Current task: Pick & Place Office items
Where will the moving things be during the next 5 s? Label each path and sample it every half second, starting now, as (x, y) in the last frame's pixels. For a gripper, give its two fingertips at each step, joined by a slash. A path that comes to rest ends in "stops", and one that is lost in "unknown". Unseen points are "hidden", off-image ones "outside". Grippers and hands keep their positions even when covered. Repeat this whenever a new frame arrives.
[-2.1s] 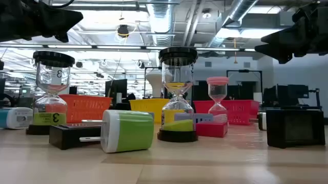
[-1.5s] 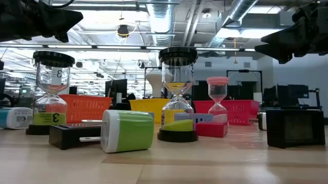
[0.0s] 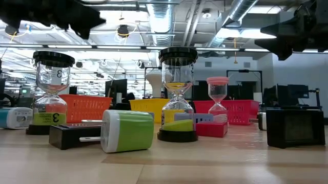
blue and white charger: (14, 118) (14, 118) (14, 118) (15, 118) (16, 118) (19, 114) (40, 95) (70, 79) (75, 89) (79, 98) hidden
robot's left gripper: (106, 23)/(100, 17) (83, 35)/(68, 22) (42, 86)/(19, 75) (39, 106)/(16, 103) (29, 124)/(4, 126) (26, 125)/(9, 126) (53, 87)/(42, 83) (79, 93)/(77, 93) (77, 103)/(75, 104) (87, 88)/(83, 88) (101, 52)/(92, 43)
robot's right gripper: (260, 31)/(255, 40) (252, 22)/(247, 34) (223, 27)/(221, 38) (187, 37)/(189, 43) (181, 46)/(184, 51) (181, 44)/(184, 50) (181, 44)/(184, 50) (181, 45)/(184, 50) (181, 48)/(184, 53) (181, 48)/(184, 53) (181, 52)/(185, 57)

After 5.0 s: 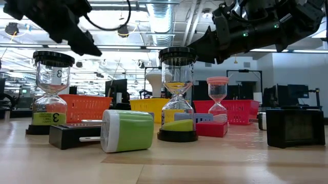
black hourglass marked 3: (52, 93) (52, 93) (52, 93) (56, 92) (79, 89) (116, 81) (146, 80) (147, 98) (147, 104) hidden hidden
robot's left gripper: (101, 52)/(92, 43) (96, 43)/(71, 26) (85, 72)/(48, 59) (81, 74)/(51, 66) (102, 70)/(86, 64) (140, 43)/(137, 40) (152, 74)/(154, 72) (151, 86)/(154, 83) (149, 88)/(152, 86) (157, 80)/(158, 78) (165, 70)/(167, 66)
robot's right gripper: (181, 52)/(185, 57) (181, 52)/(185, 58) (181, 51)/(185, 58) (181, 50)/(185, 57) (181, 50)/(185, 57) (181, 51)/(185, 58) (182, 53)/(185, 59) (182, 56)/(186, 62) (183, 59)/(186, 64) (183, 59)/(186, 65) (186, 66)/(189, 70)

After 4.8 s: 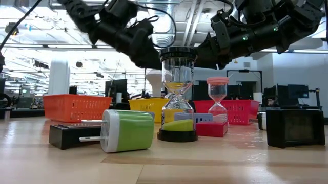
black hourglass marked 3: hidden hidden hidden hidden hidden hidden (150, 81) (147, 97) (146, 102) stops
robot's left gripper: (166, 68)/(168, 64) (168, 81)/(170, 78) (169, 96)/(170, 96) (171, 104)/(173, 105) (173, 104)/(174, 104) (175, 77)/(177, 76) (155, 69)/(156, 67) (147, 89)/(151, 88) (147, 93)/(151, 92) (146, 94)/(151, 93) (141, 59)/(146, 54)
robot's right gripper: (183, 59)/(186, 65) (188, 66)/(191, 69) (190, 70)/(192, 73) (190, 70)/(192, 73) (190, 70)/(192, 73) (190, 70)/(192, 73) (189, 69)/(192, 72) (188, 65)/(190, 69) stops

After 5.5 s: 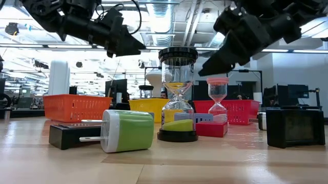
pink hourglass: (218, 104) (218, 104) (218, 104) (218, 104) (218, 104) (217, 103) (217, 103) (215, 100) (211, 102) (208, 103) (208, 103)
robot's right gripper: (202, 69)/(198, 76) (207, 82)/(203, 87) (208, 84)/(205, 89) (207, 95)/(204, 98) (205, 97)/(203, 100) (204, 94)/(201, 98) (204, 94)/(201, 97) (202, 92)/(200, 96) (195, 86)/(193, 90) (192, 82)/(191, 86) (192, 82)/(191, 87)

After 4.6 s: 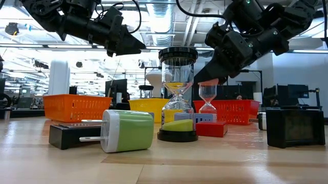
pink hourglass: (208, 103) (208, 103) (206, 103) (206, 103) (206, 103) (206, 103) (203, 99) (190, 79) (174, 75) (162, 82) (159, 88)
robot's left gripper: (141, 51)/(145, 47) (141, 51)/(145, 47) (142, 51)/(145, 46) (156, 36)/(156, 28) (203, 50)/(207, 42) (213, 86)/(218, 82) (212, 86)/(216, 84) (206, 68)/(209, 64) (166, 59)/(170, 55) (167, 68)/(171, 65) (165, 74)/(170, 72)
robot's right gripper: (192, 82)/(191, 87) (192, 82)/(191, 87) (184, 69)/(182, 75) (204, 47)/(199, 55) (241, 42)/(235, 48) (243, 56)/(239, 61) (242, 57)/(239, 62) (242, 57)/(239, 62) (242, 57)/(239, 62) (239, 51)/(236, 56) (239, 51)/(236, 57)

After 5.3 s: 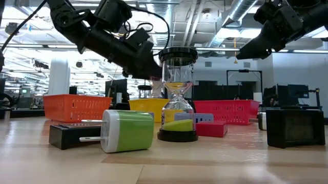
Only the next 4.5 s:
pink hourglass: (156, 91) (154, 97) (151, 102) stops
black hourglass with yellow sand: (178, 95) (178, 95) (178, 95) (178, 95) (178, 95) (178, 95) (178, 95) (180, 95) (182, 95) (185, 96)
robot's left gripper: (160, 79)/(166, 77) (153, 87)/(159, 85) (151, 75)/(158, 73) (157, 34)/(156, 21) (188, 8)/outside (192, 58)/(184, 40) (190, 81)/(182, 69) (192, 75)/(186, 64) (193, 73)/(189, 64) (195, 74)/(193, 66)
robot's right gripper: (239, 52)/(236, 57) (239, 52)/(236, 57) (239, 52)/(236, 57) (233, 57)/(231, 61) (223, 53)/(221, 58) stops

